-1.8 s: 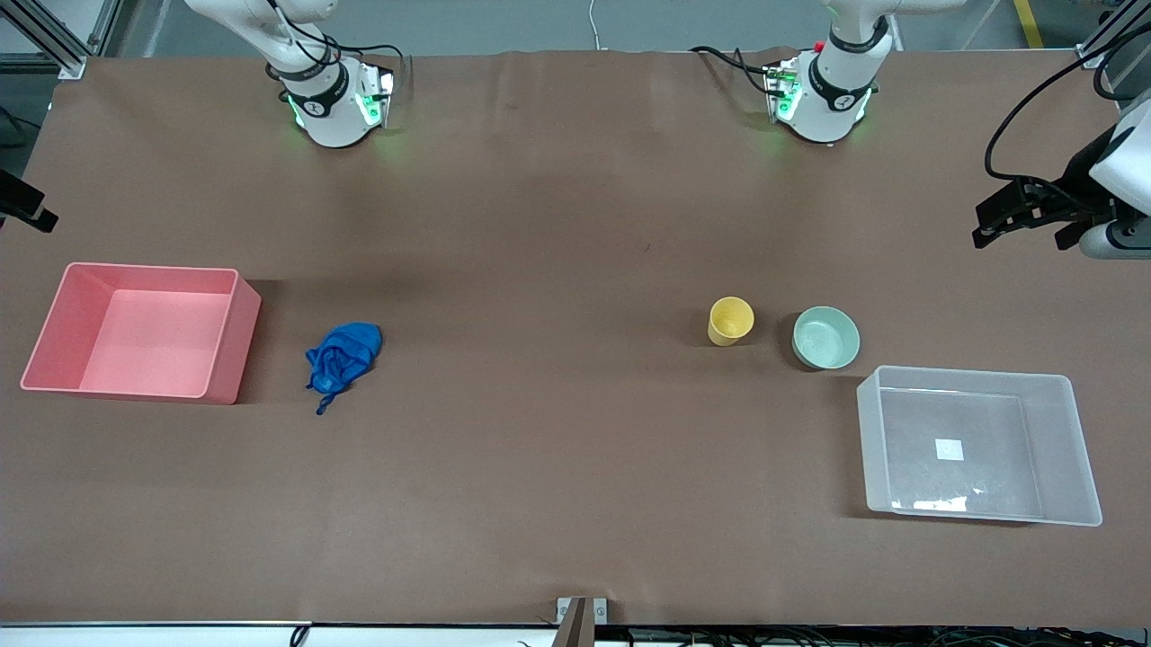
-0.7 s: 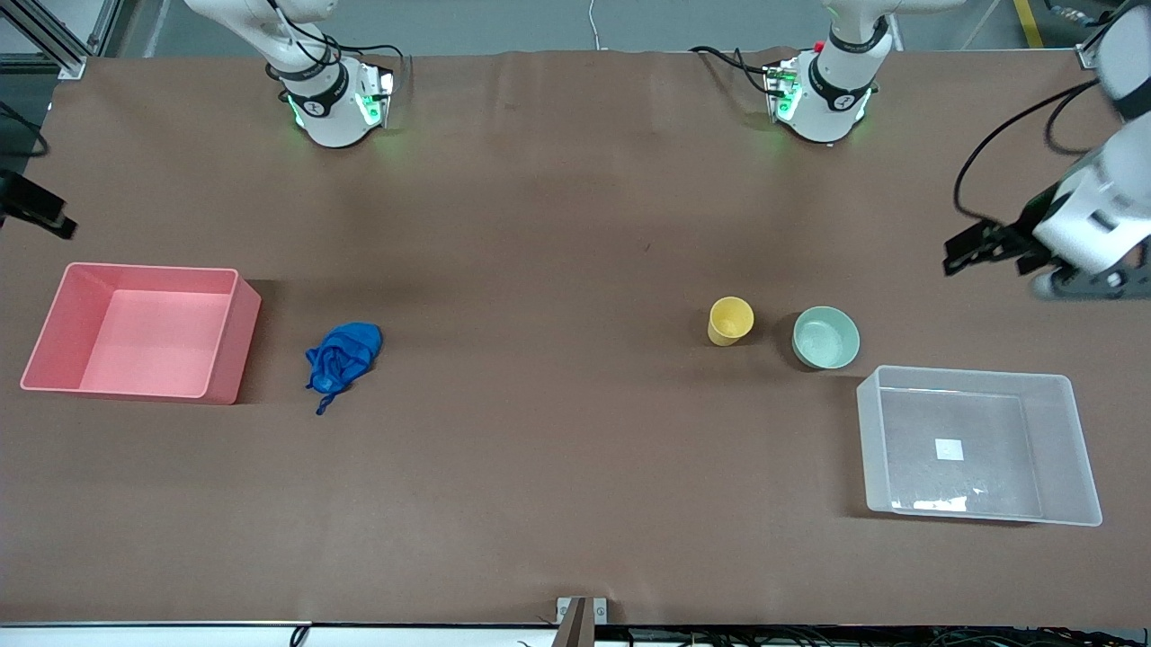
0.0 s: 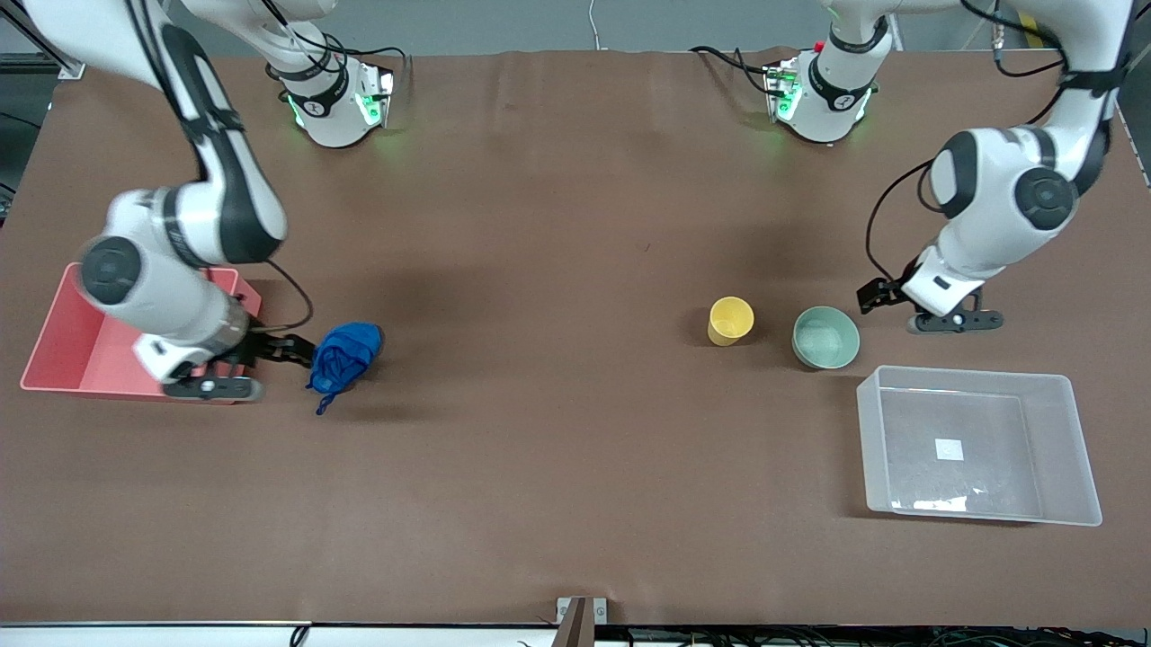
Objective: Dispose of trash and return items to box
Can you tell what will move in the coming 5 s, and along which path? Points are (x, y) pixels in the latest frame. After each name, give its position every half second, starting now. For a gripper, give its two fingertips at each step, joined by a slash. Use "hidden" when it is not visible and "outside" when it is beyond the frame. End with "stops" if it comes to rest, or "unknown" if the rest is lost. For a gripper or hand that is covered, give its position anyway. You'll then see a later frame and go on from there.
crumpled blue cloth: (343, 359) (343, 359) (346, 359) (319, 347) (201, 311) (148, 301) (185, 321) (194, 329) stops
mint green bowl: (825, 336) (827, 336) (830, 336) (863, 330) (921, 375) (946, 432) (934, 441) stops
robot's left gripper: (864, 311)/(913, 309) (839, 331)/(880, 330) (850, 336)/(857, 336) (882, 323)/(884, 323) (963, 378)/(966, 378) (983, 435)/(985, 435) (958, 442)/(967, 441) (979, 455)/(1024, 454) (1014, 376)/(1083, 382) (983, 285)/(1054, 288) (858, 278)/(919, 283)
robot's right gripper: (253, 362)/(306, 362) (300, 368)/(347, 367) (331, 367)/(352, 366) (323, 364)/(332, 364) (163, 321)/(172, 321) (122, 313)/(130, 313) (171, 332)/(180, 331) (146, 336)/(189, 334) (74, 310)/(131, 315) (39, 233)/(104, 243) outside/(45, 206)

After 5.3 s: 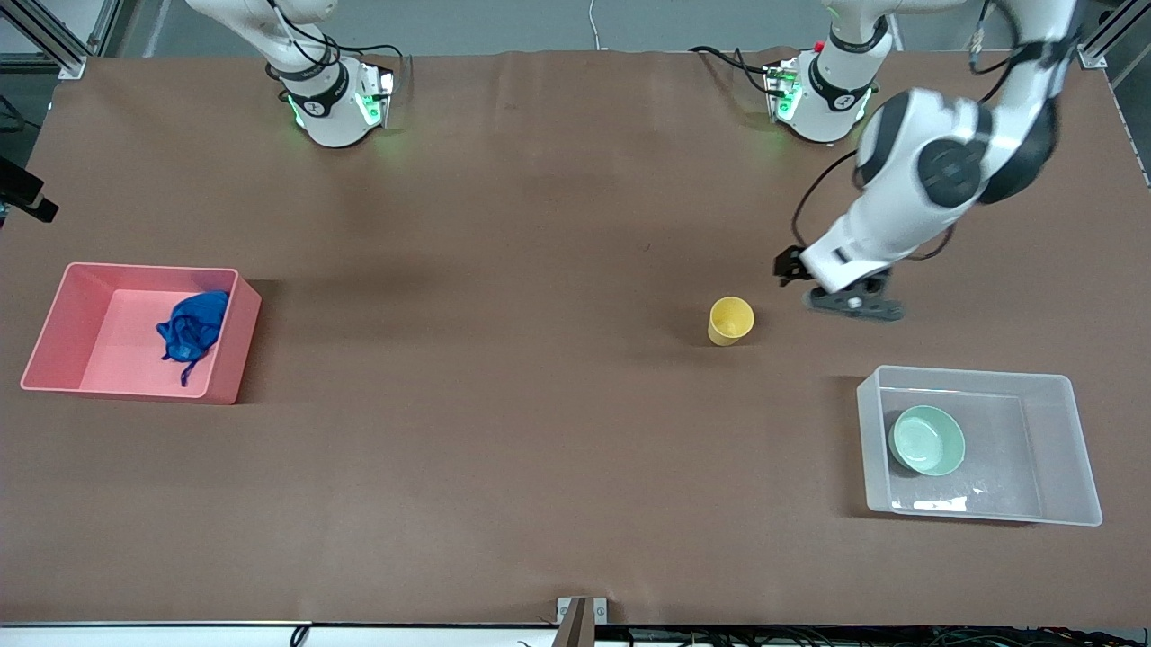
yellow cup: (730, 320) (729, 321) (736, 326) (800, 354) (910, 401) (939, 421) (928, 422) stops
robot's left gripper: (784, 282)/(837, 292) (732, 311)/(767, 319) (743, 329)/(746, 329) (808, 351)/(810, 352) (949, 416)/(951, 416) (953, 424)/(955, 424) (939, 425)/(956, 426) (976, 401)/(1037, 403) (975, 285)/(1049, 284) (998, 239)/(1079, 238) (994, 238)/(1071, 237)

